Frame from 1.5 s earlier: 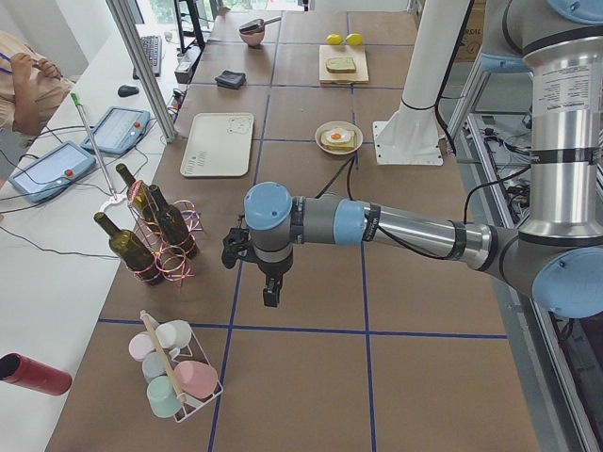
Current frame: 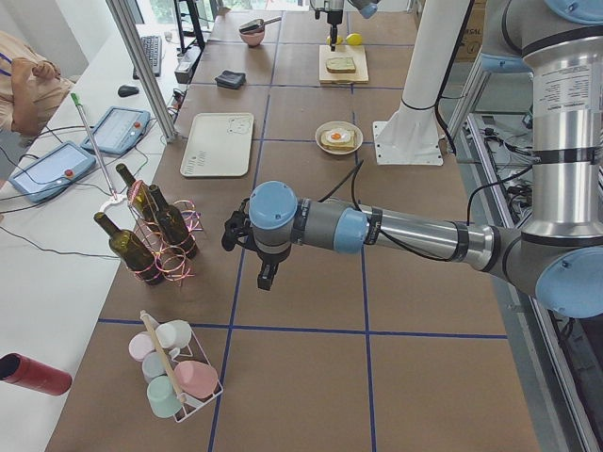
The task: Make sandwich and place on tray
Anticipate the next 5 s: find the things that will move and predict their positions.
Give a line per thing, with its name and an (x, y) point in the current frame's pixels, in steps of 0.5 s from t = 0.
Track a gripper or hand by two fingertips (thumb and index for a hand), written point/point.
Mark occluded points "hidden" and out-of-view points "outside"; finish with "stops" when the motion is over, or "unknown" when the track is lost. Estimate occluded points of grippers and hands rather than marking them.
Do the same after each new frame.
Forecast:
plain bread slice: (340, 65) (340, 65) (340, 65) (340, 65) (338, 66) (337, 66) (335, 88) (338, 109) (338, 126) (338, 132) (338, 132)
robot's right gripper: (332, 51)/(330, 46) (337, 59)/(336, 54) (337, 61)/(337, 57) (337, 60)/(337, 60) (337, 60)/(337, 59) (334, 59)/(334, 59) (332, 81)/(332, 81) (338, 111)/(338, 111) (338, 125)/(338, 125) stops

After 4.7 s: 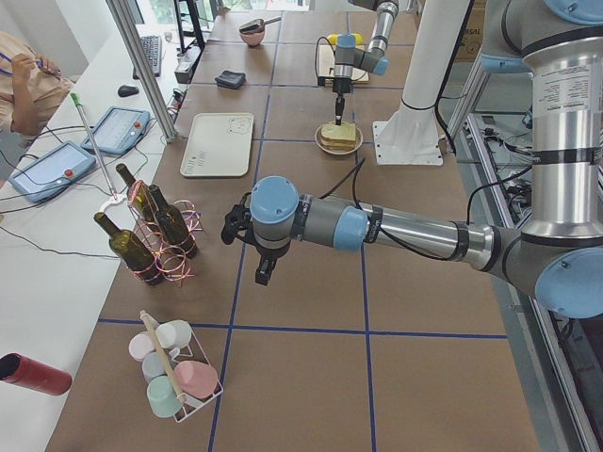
robot's left gripper: (266, 277)/(278, 246) (265, 278)/(278, 247) (265, 278)/(277, 246) (267, 265)/(280, 235) (290, 223)/(298, 196) (317, 177)/(317, 155) (331, 158)/(329, 143) (336, 156)/(335, 147) (340, 158)/(339, 150) (344, 158)/(344, 151) (345, 157)/(345, 152)
robot's right gripper: (338, 126)/(338, 126) (337, 124)/(337, 124) (337, 124)/(338, 124) (334, 114)/(336, 113) (317, 78)/(321, 78) (305, 58)/(311, 58) stops

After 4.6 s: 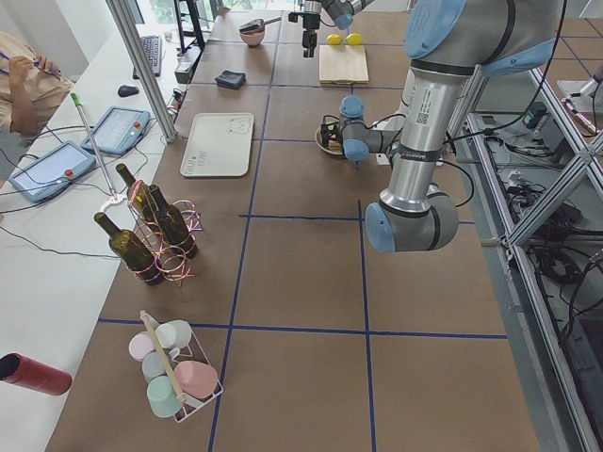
plain bread slice: (338, 131) (338, 128) (338, 126) (319, 114) (277, 113) (239, 118) (229, 122) (219, 126) stops
round white plate: (338, 138) (339, 135) (340, 132) (321, 120) (280, 120) (243, 126) (233, 131) (223, 136) stops
bread slice with fried egg: (337, 138) (338, 135) (339, 132) (320, 120) (279, 120) (242, 125) (232, 130) (222, 135) stops
robot's left gripper: (345, 158)/(344, 151) (345, 157)/(345, 152) (346, 149)/(346, 149) (338, 133)/(338, 132) (297, 122)/(297, 121) (257, 129)/(256, 129) (243, 135)/(242, 135) (241, 139)/(240, 138) (250, 143)/(242, 135) (270, 159)/(264, 150) (279, 203)/(278, 191)
robot's right gripper: (305, 58)/(310, 58) (306, 58)/(311, 58) (306, 58)/(311, 58) (306, 58)/(311, 57) (307, 56)/(312, 56) (308, 56)/(313, 55) (308, 55)/(313, 55) (308, 55)/(313, 55) (308, 56)/(313, 55) (302, 47)/(308, 47) (295, 33)/(299, 33)

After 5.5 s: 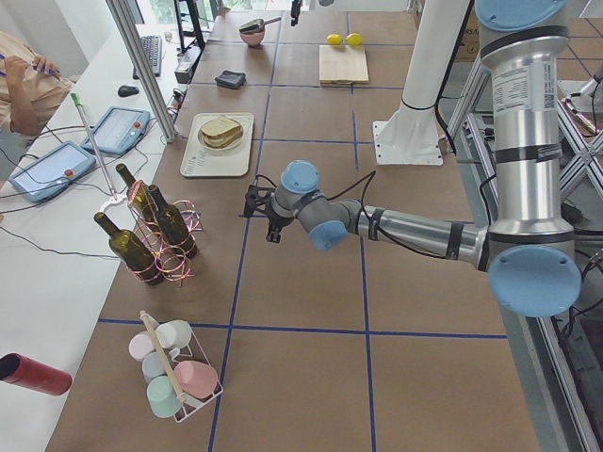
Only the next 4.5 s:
hand on the left: (21, 58)/(29, 64) (21, 59)/(29, 64) (21, 59)/(29, 64) (22, 60)/(31, 65) (23, 61)/(32, 67) (33, 69)/(41, 74) (49, 82)/(57, 87) (63, 93)/(71, 98) (58, 95)/(66, 101) (54, 97)/(62, 103)
hand on the right: (35, 59)/(35, 70) (34, 60)/(34, 70) (33, 60)/(33, 71) (33, 61)/(33, 72) (33, 62)/(34, 73) (33, 66)/(35, 77) (34, 72)/(36, 84) (34, 77)/(38, 89) stops
robot's left gripper: (258, 264)/(263, 250) (261, 307)/(268, 292) (270, 316)/(281, 291) (285, 324)/(296, 291) (288, 329)/(299, 296) (278, 330)/(289, 297) (292, 337)/(299, 303) (291, 334)/(298, 300) (287, 329)/(296, 296) (288, 323)/(297, 290)
robot's right gripper: (293, 21)/(294, 17) (296, 7)/(296, 1) (298, 4)/outside (302, 5)/outside (302, 8)/(301, 0) (300, 10)/(299, 2) (301, 10)/(300, 3) (303, 11)/(301, 4) stops

